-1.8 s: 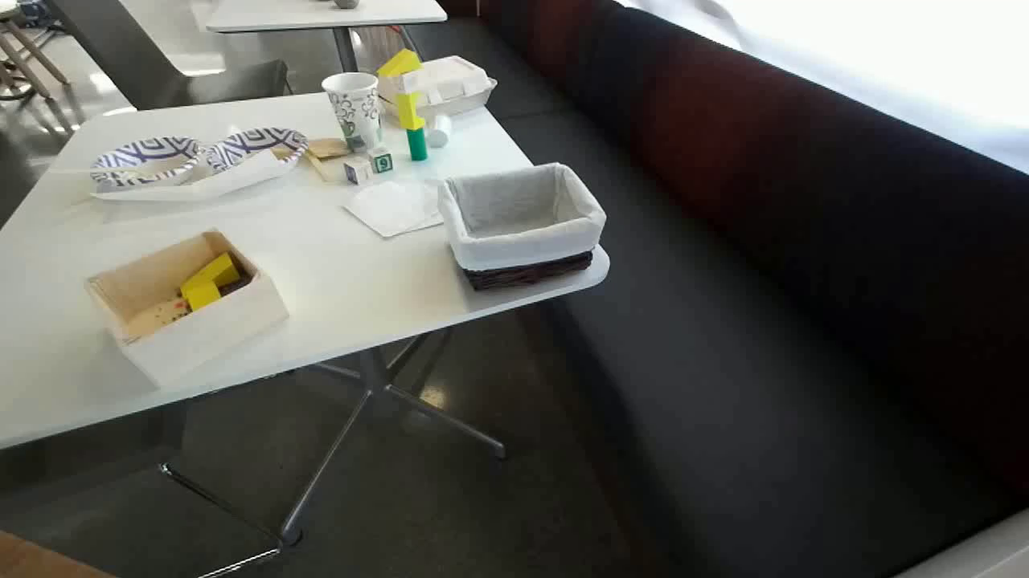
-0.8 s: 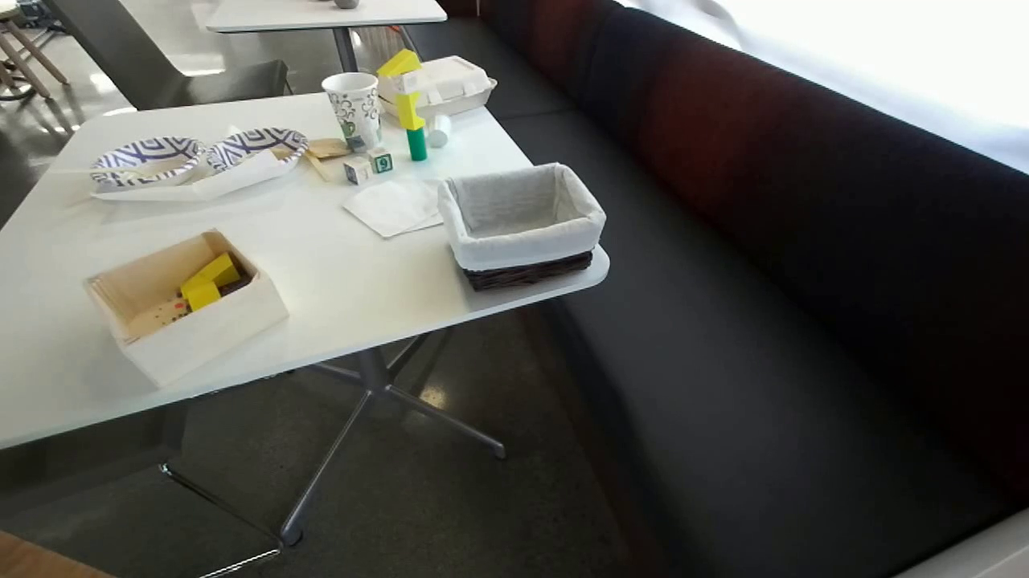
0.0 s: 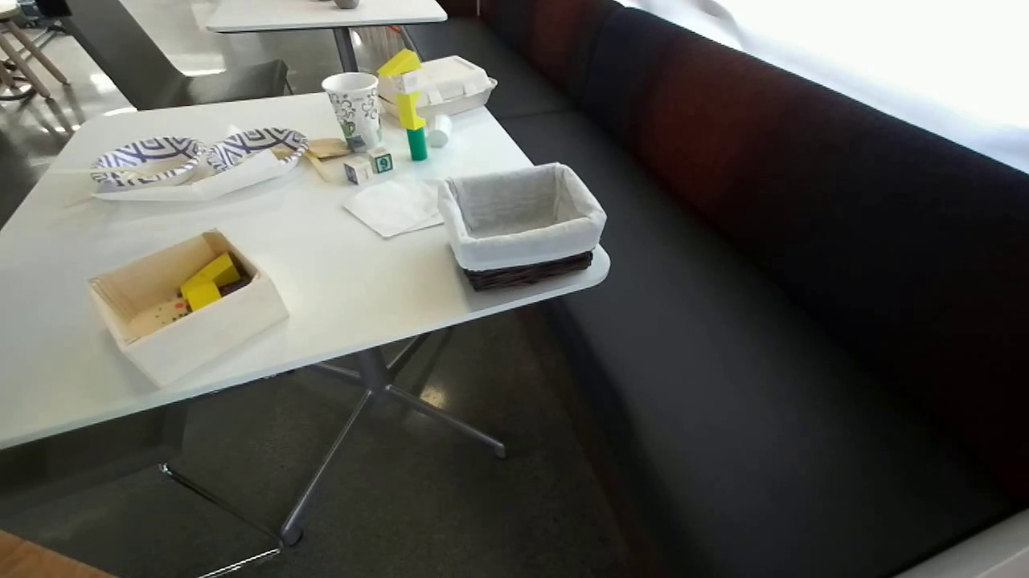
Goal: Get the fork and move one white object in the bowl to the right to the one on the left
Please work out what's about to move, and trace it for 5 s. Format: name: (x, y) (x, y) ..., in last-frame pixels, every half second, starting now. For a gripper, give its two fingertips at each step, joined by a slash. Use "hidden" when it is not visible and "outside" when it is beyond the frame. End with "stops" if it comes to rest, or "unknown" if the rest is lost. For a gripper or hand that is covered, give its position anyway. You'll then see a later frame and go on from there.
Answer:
gripper: (58, 15)/outside (60, 5)/outside (59, 74)/(18, 47) (104, 117)/(69, 93) (110, 126)/(76, 104) (117, 145)/(82, 127) (118, 147)/(86, 127) (120, 160)/(98, 140) (118, 165)/(110, 155) (120, 167)/(108, 154) (127, 171)/(114, 156)

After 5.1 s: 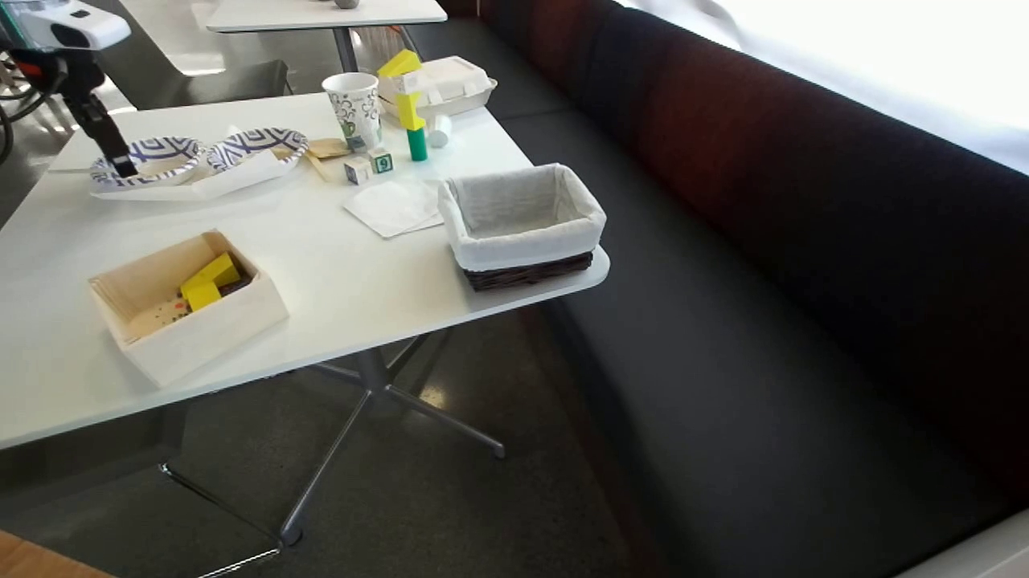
white plastic fork: (113, 170) (111, 169) (84, 146) (86, 133) (94, 119) (113, 102) (127, 92) (129, 99) (156, 109) (183, 119) (207, 129)
gripper: (129, 174)/(116, 159) (124, 172)/(121, 168) (94, 146)/(91, 143) (75, 129)/(72, 126) (116, 113)/(113, 111) (154, 91)/(151, 89) (142, 96)/(139, 94) (141, 103)/(138, 102) (208, 117)/(204, 116) (211, 118)/(207, 116) (220, 139)/(215, 138)

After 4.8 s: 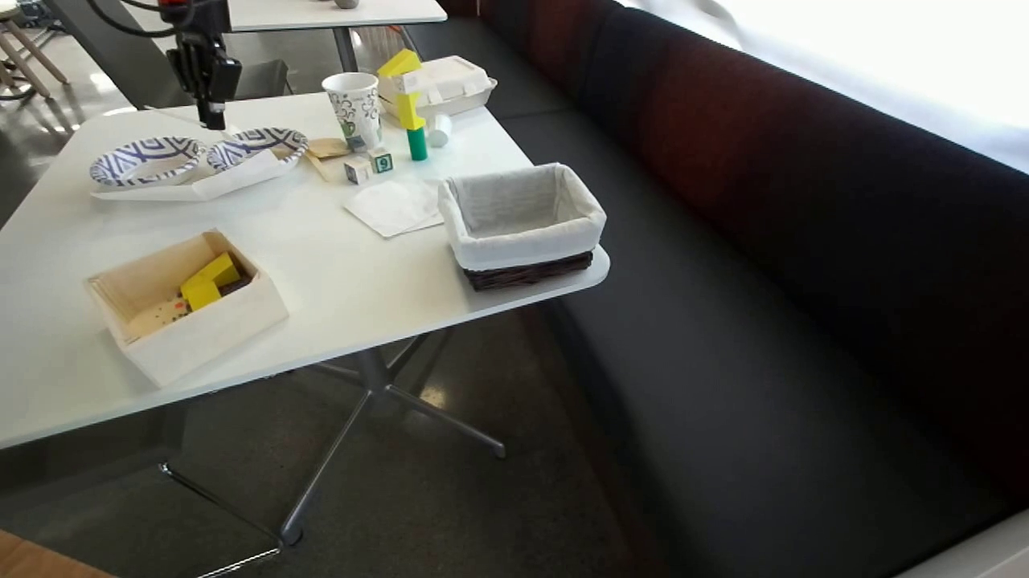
white plastic fork: (199, 125) (217, 136) (230, 138) (242, 140) (208, 121) (214, 111) (228, 112) (243, 122) (256, 127) stops
gripper: (216, 130)/(211, 129) (229, 142)/(224, 141) (245, 143)/(240, 142) (253, 144)/(248, 143) (213, 124)/(208, 122) (226, 115)/(220, 114) (238, 119)/(233, 118) (252, 126)/(247, 125) (263, 132)/(258, 130) stops

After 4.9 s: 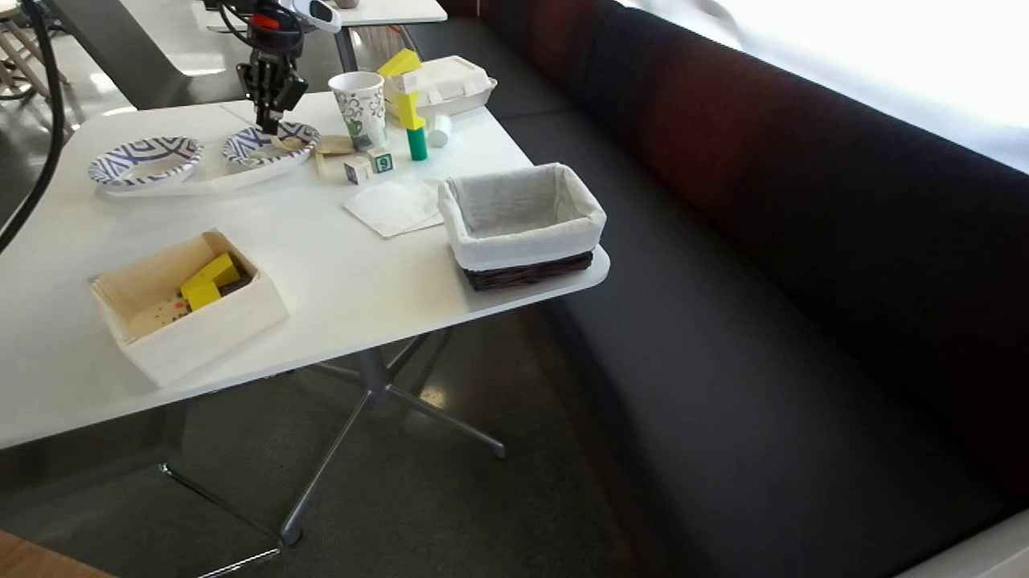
white plastic fork: (260, 128) (254, 122) (248, 116) (243, 111) (240, 111) (245, 116) (257, 122) (272, 123) (282, 122) (291, 120) (298, 119)
small off-white food piece: (293, 143) (293, 143) (293, 143) (293, 143) (293, 143) (293, 143) (295, 141) (302, 135) (310, 130) (317, 125) (323, 120)
blue patterned paper bowl: (270, 146) (270, 146) (270, 146) (270, 146) (270, 146) (270, 146) (272, 145) (279, 140) (289, 133) (300, 126) (306, 121)
gripper: (269, 134)/(264, 133) (252, 123)/(247, 121) (250, 115)/(244, 114) (251, 115)/(246, 114) (246, 115)/(241, 113) (250, 121)/(246, 119) (263, 127)/(259, 125) (280, 128)/(275, 126) (289, 128)/(285, 125) (298, 126)/(293, 124) (306, 123)/(302, 121)

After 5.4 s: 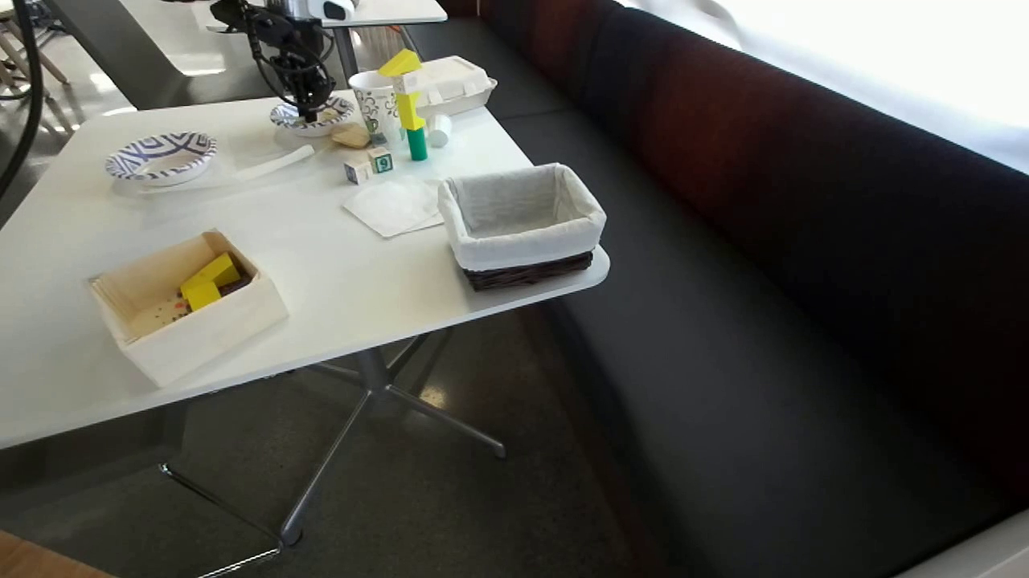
white plastic fork: (304, 117) (290, 111) (276, 106) (255, 102) (203, 109) (162, 123) (152, 130) (145, 138) (166, 147) (176, 151) (175, 155)
small off-white food piece: (328, 116) (315, 109) (303, 103) (281, 99) (225, 106) (181, 120) (167, 127) (156, 135) (174, 149) (180, 156) (175, 159)
gripper: (310, 122)/(306, 119) (309, 123)/(304, 121) (294, 115)/(289, 113) (265, 103)/(259, 101) (208, 112)/(200, 111) (163, 128)/(153, 128) (143, 128)/(133, 127) (152, 141)/(142, 141) (177, 150)/(168, 151) (184, 151)/(175, 152) (190, 151)/(172, 155)

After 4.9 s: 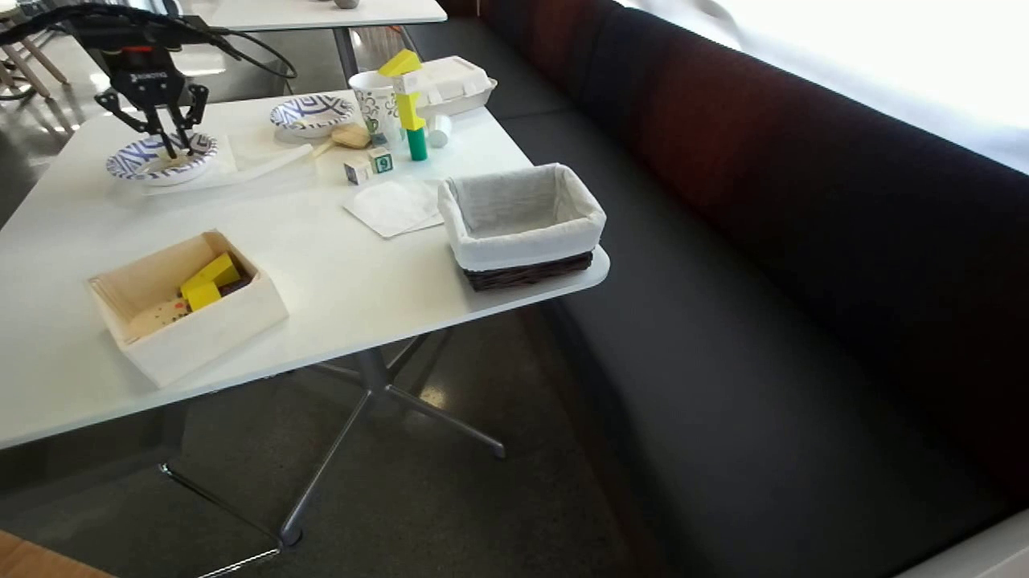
gripper: (188, 154)/(174, 156) (173, 104)/(118, 110) (188, 83)/(116, 84) (192, 74)/(122, 73) (253, 41)/(194, 50) (302, 32)/(253, 39) (305, 24)/(256, 31) (340, 56)/(296, 61) (346, 67)/(305, 67) (353, 82)/(313, 79) (359, 90)/(320, 87)

